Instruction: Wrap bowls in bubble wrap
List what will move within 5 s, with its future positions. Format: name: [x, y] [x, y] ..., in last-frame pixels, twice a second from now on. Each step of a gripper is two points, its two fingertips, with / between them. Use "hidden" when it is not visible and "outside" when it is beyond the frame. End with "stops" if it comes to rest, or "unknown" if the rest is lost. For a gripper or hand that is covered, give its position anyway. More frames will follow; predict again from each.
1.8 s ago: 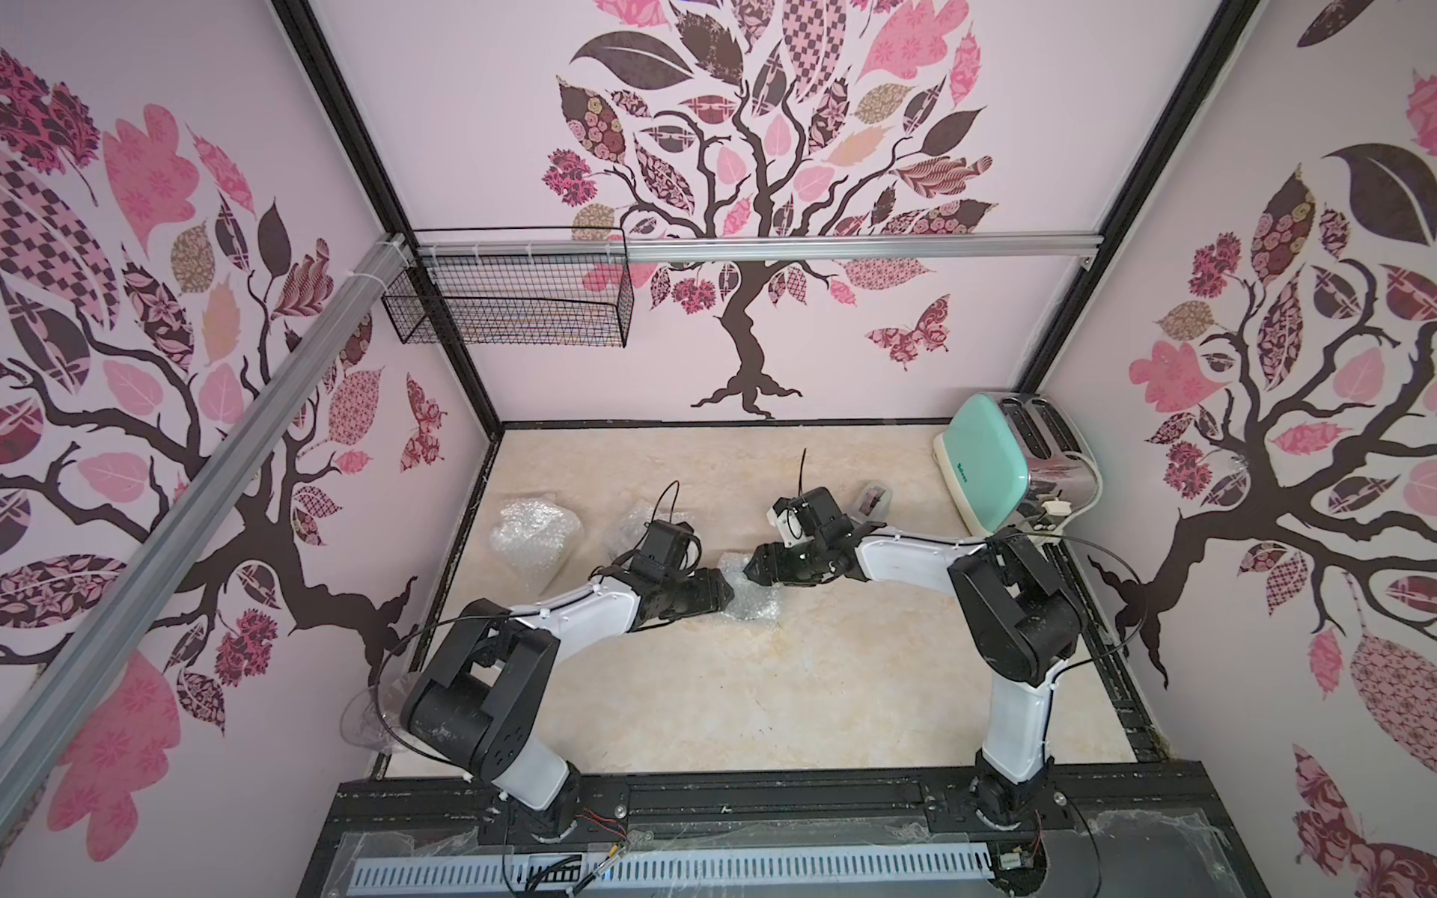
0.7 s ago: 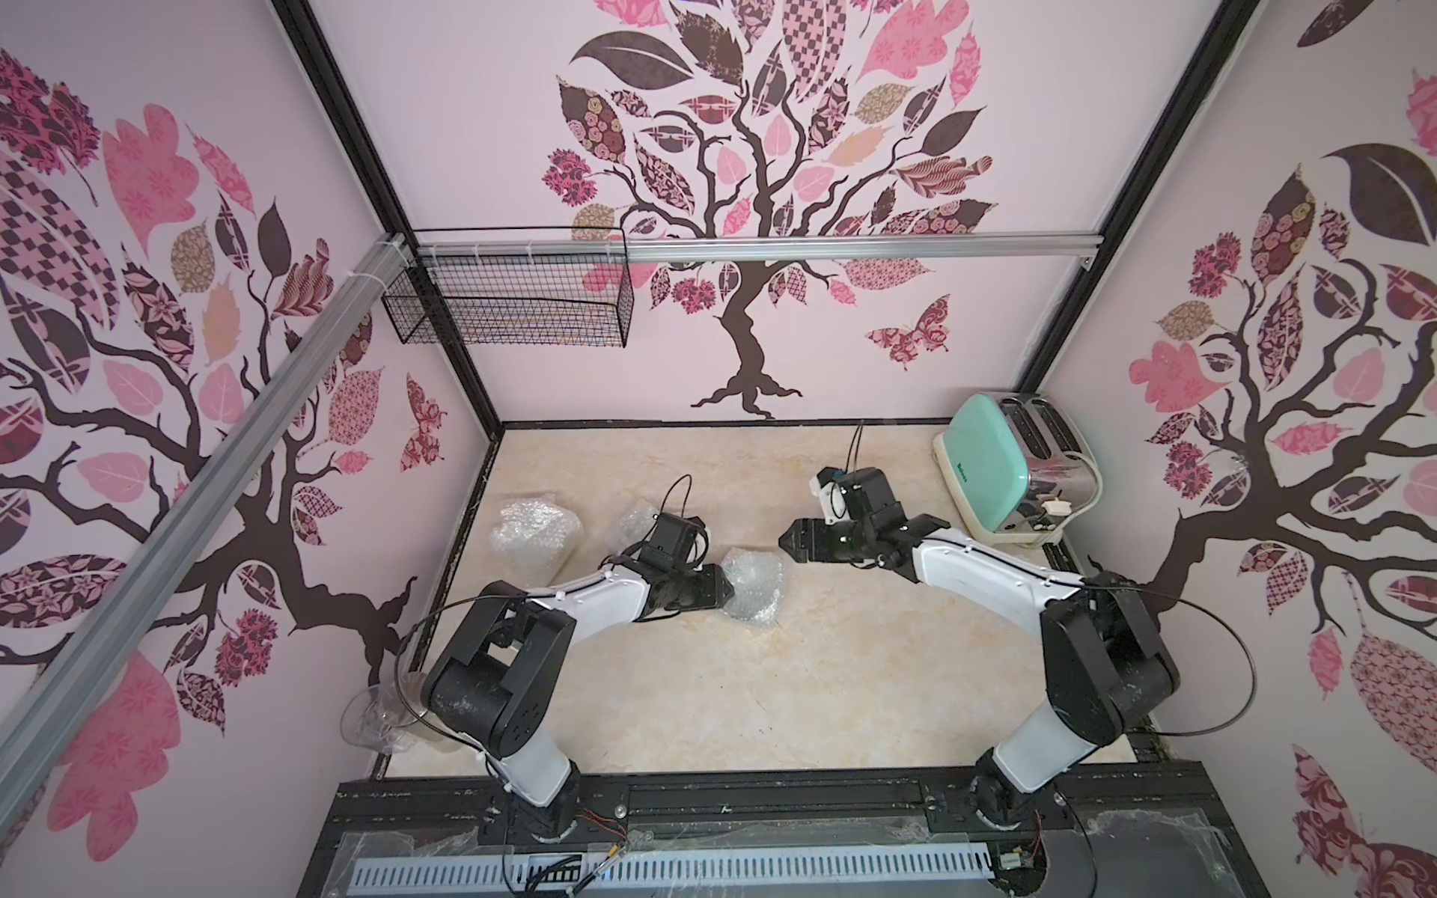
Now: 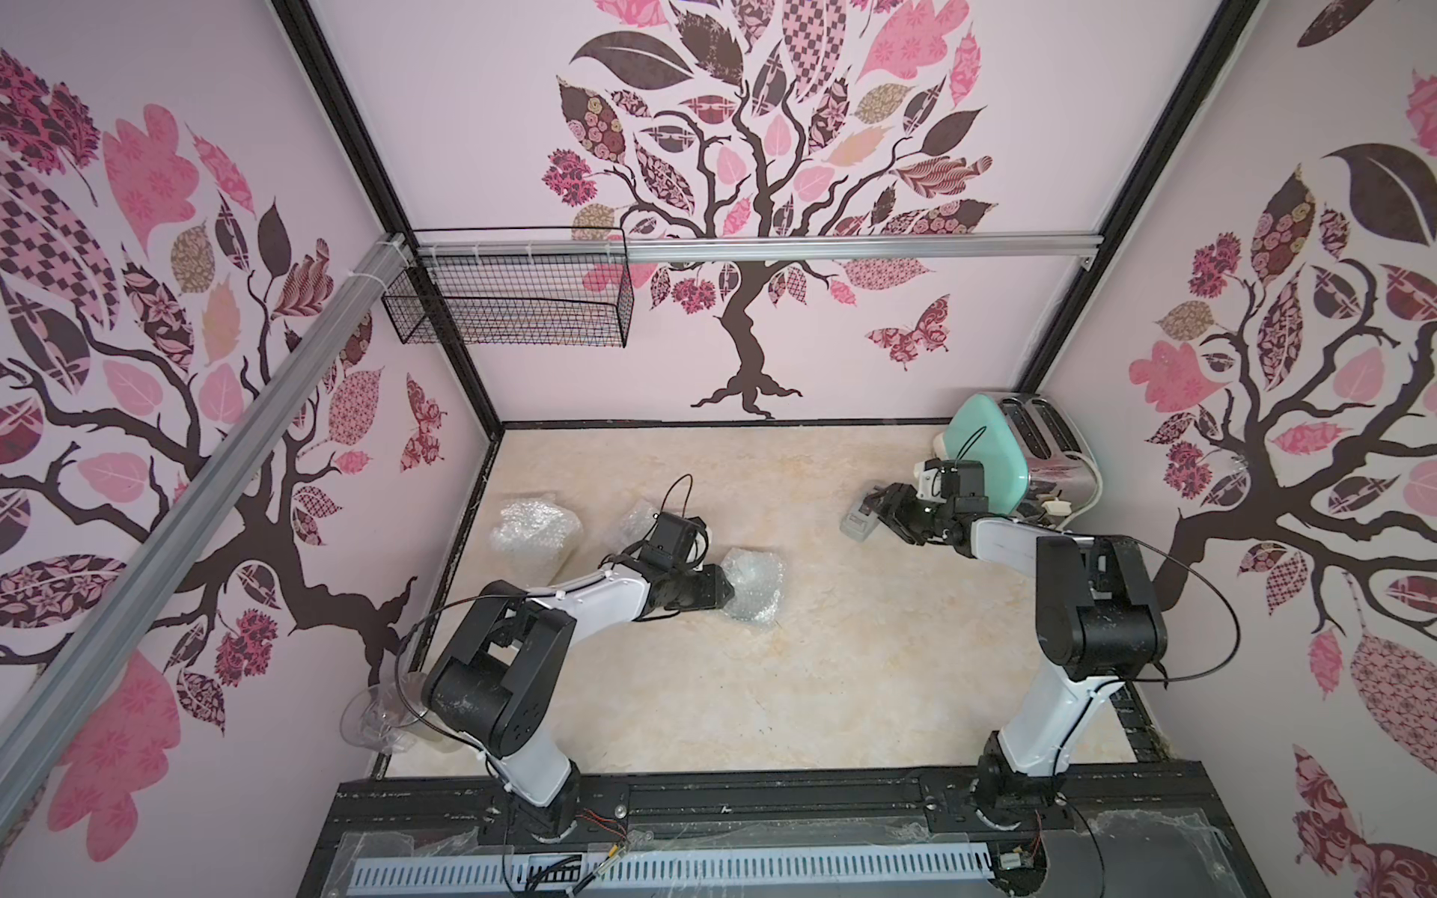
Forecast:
robot's right gripper: [868, 498]/[882, 512] [862, 504]/[872, 516] [855, 505]/[864, 517] [852, 502]/[859, 512] [854, 504]/[857, 509] [857, 509]/[857, 509] [861, 503]/[861, 503] [847, 513]/[847, 513] [848, 527]/[848, 527] [846, 539]/[846, 539] [838, 519]/[838, 519]

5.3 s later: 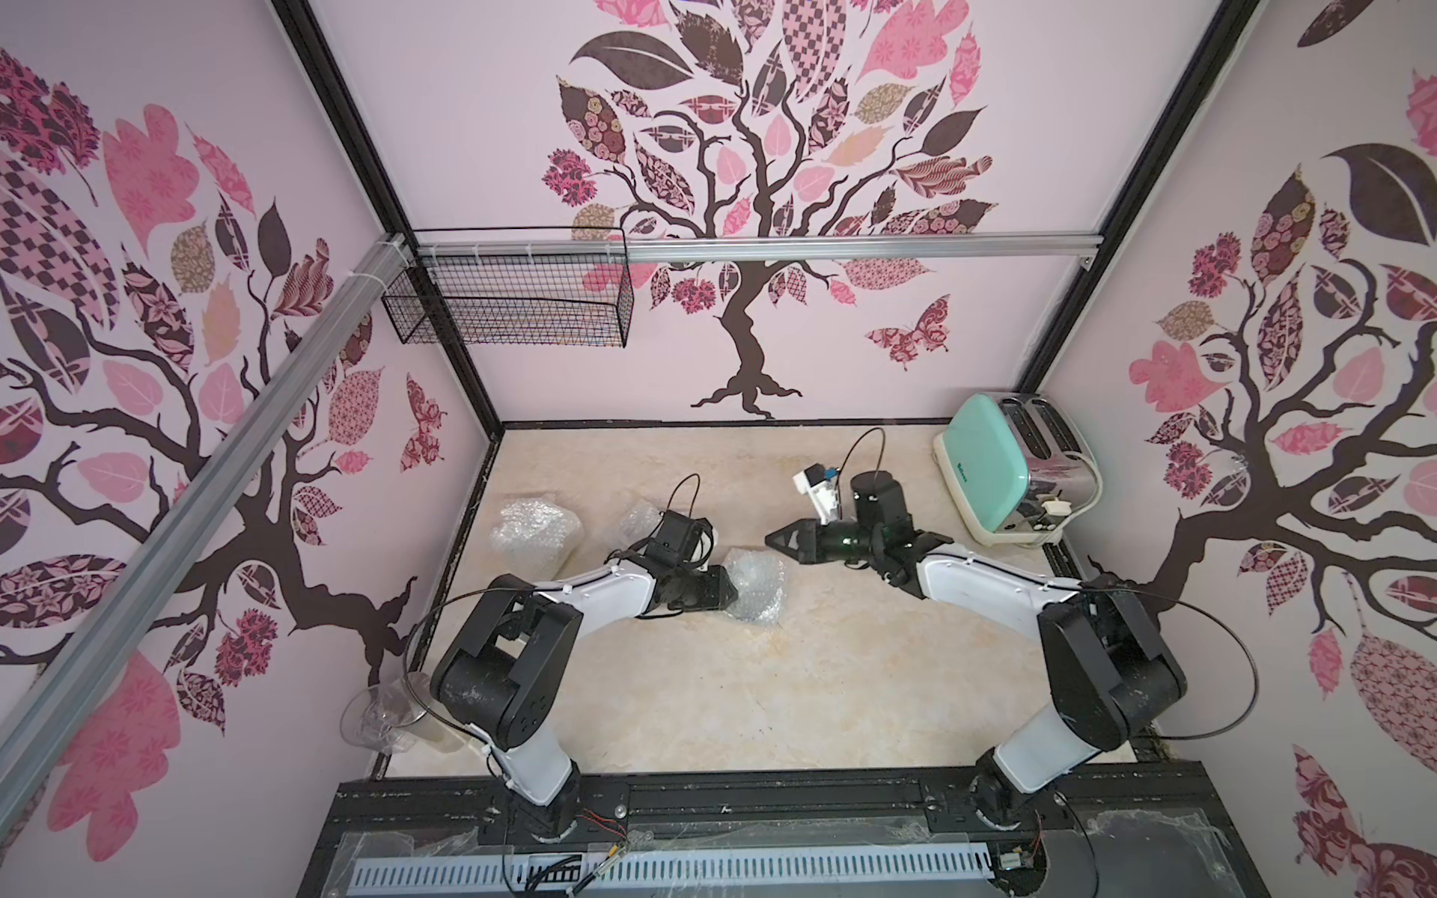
robot's left gripper: [719, 597]/[735, 596] [719, 597]/[735, 596] [719, 597]/[735, 596] [719, 597]/[735, 596] [717, 597]/[736, 596] [693, 590]/[723, 585] [697, 565]/[729, 561] [701, 565]/[732, 563] [707, 565]/[731, 563] stops
robot's right gripper: [770, 536]/[770, 536] [750, 588]/[750, 588] [735, 572]/[735, 572] [733, 578]/[733, 578] [729, 573]/[729, 573] [729, 572]/[729, 572] [729, 571]/[729, 571] [729, 571]/[729, 571] [730, 572]/[730, 572] [730, 572]/[731, 571] [733, 575]/[742, 568]

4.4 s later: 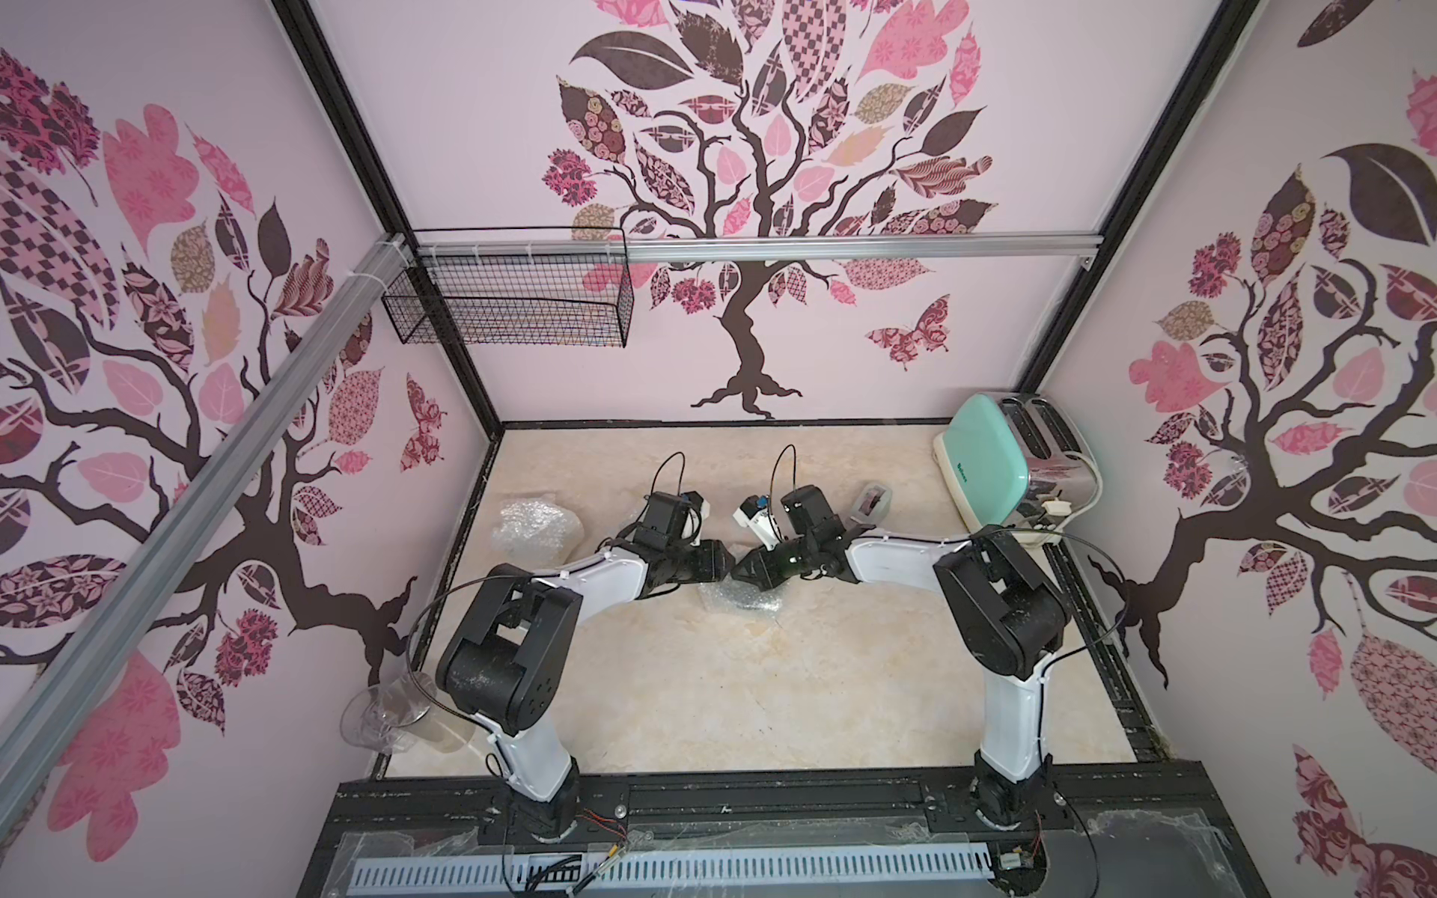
robot's right gripper: [730, 572]/[730, 572] [732, 576]/[740, 569] [734, 562]/[744, 554] [736, 561]/[745, 554] [731, 571]/[734, 569] [730, 566]/[732, 566] [733, 569]/[743, 566] [741, 556]/[751, 551] [747, 554]/[758, 548] [750, 560]/[761, 555] [751, 563]/[757, 560]

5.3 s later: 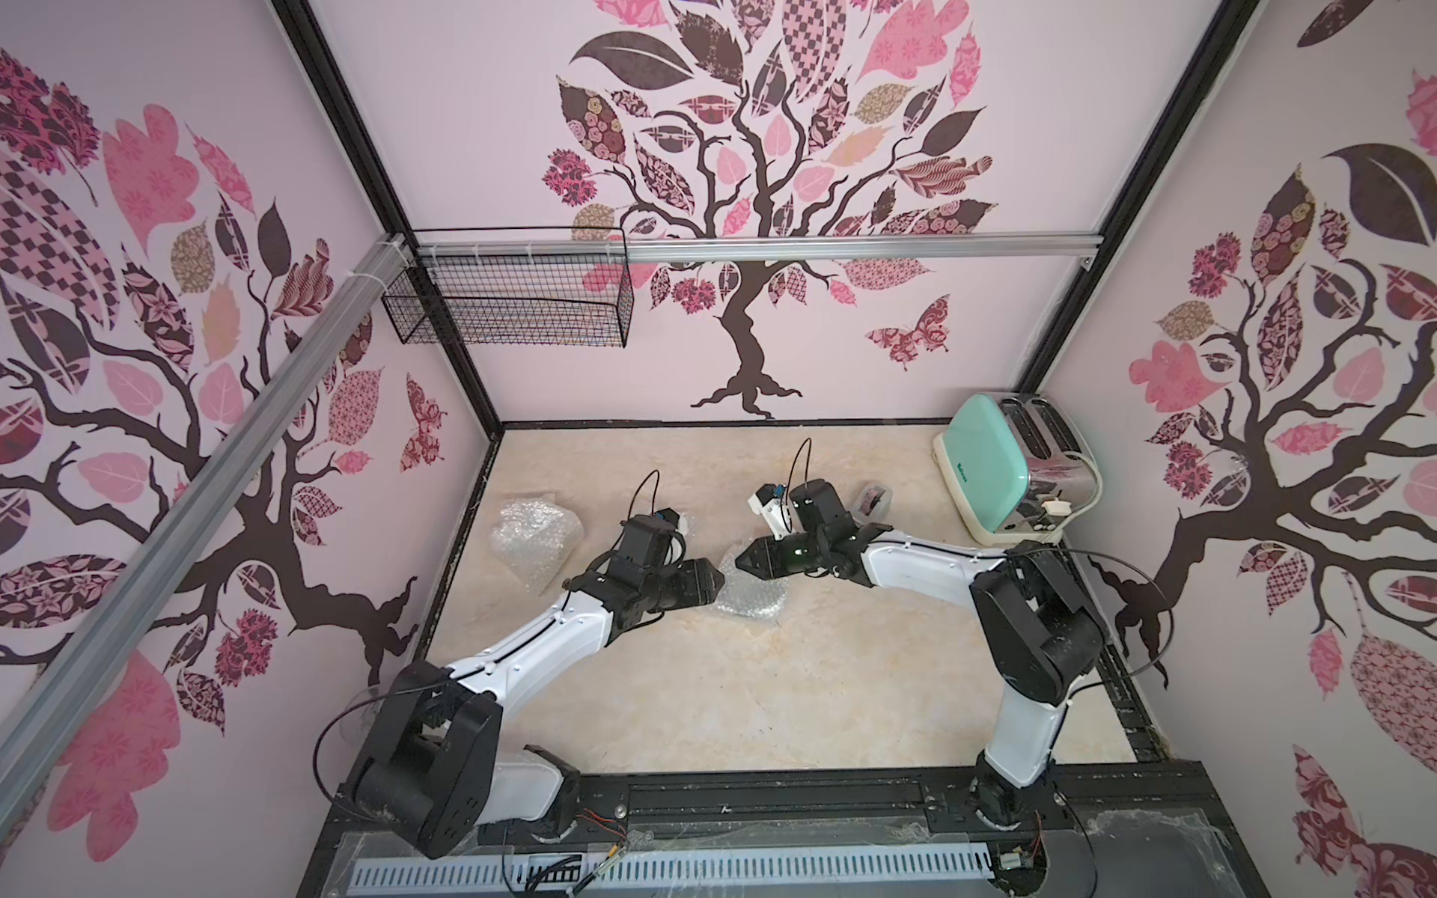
robot's right gripper: [736, 560]/[741, 558] [735, 561]/[740, 560] [735, 562]/[740, 560] [743, 557]/[754, 554] [870, 502]/[882, 509] [858, 505]/[870, 514] [854, 505]/[865, 513] [840, 492]/[849, 497] [760, 563]/[767, 562] [738, 557]/[746, 556] [729, 558]/[736, 556]

